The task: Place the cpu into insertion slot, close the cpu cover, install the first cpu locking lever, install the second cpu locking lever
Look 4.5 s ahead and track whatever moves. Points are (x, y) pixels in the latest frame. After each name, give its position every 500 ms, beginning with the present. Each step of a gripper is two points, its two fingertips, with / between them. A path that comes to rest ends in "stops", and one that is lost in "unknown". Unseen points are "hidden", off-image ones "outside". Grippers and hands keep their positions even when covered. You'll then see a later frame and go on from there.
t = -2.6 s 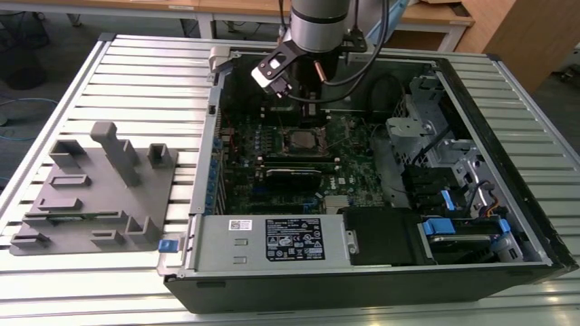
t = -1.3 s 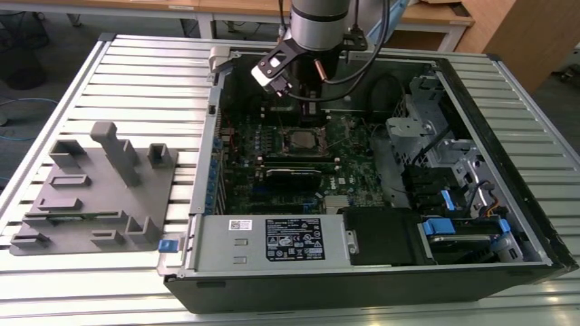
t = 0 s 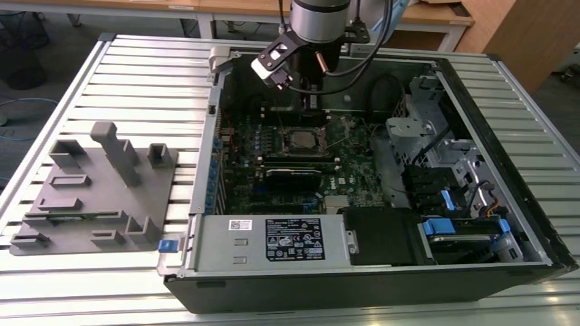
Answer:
gripper: (306, 130)/(306, 130) (306, 129)/(306, 129) (306, 129)/(306, 129) (306, 128)/(306, 128) (306, 128)/(306, 128) (306, 128)/(306, 128) (307, 128)/(307, 128) (311, 128)/(311, 128) (316, 128)/(316, 128) (322, 128)/(322, 128)

